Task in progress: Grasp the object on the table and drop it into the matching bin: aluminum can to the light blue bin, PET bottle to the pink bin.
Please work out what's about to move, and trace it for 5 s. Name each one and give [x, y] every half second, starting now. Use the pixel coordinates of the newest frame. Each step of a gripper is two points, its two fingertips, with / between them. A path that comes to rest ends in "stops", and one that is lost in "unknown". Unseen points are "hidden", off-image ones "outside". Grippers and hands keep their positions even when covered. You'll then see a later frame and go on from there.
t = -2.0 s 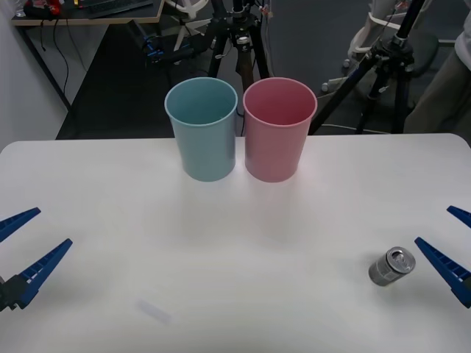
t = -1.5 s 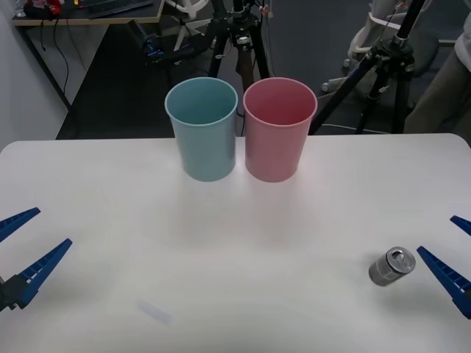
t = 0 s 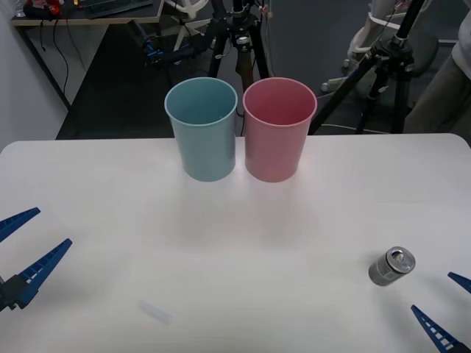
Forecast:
aluminum can: [392, 266] [392, 266] [392, 266] [392, 266] [392, 266] [390, 265] [398, 262] [393, 236] [385, 206] [364, 172] [289, 127]
robot's right gripper: [414, 304]/[448, 275] [392, 282]/[425, 255] [373, 270]/[405, 244] [364, 265]/[396, 240] [370, 259]/[388, 245] [378, 252]/[380, 250] [384, 249]/[386, 247] [398, 241]/[401, 239] [403, 203]/[405, 201] [352, 153]/[355, 151] [273, 107]/[277, 105]

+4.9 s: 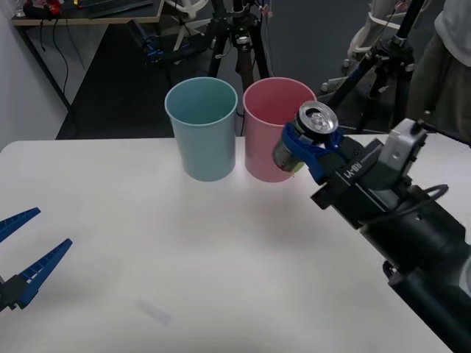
aluminum can: [305, 137] [245, 101] [223, 68] [210, 54] [203, 59] hidden hidden hidden hidden hidden hidden
robot's right gripper: [293, 117]/[297, 115] [232, 81]/[236, 80] [209, 47]/[212, 46] [202, 38]/[205, 38] [191, 45]/[201, 42] [172, 50]/[217, 38] [175, 51]/[221, 39] [218, 89]/[263, 69] [295, 151]/[334, 126] [360, 203]/[396, 170] [390, 233]/[422, 197]

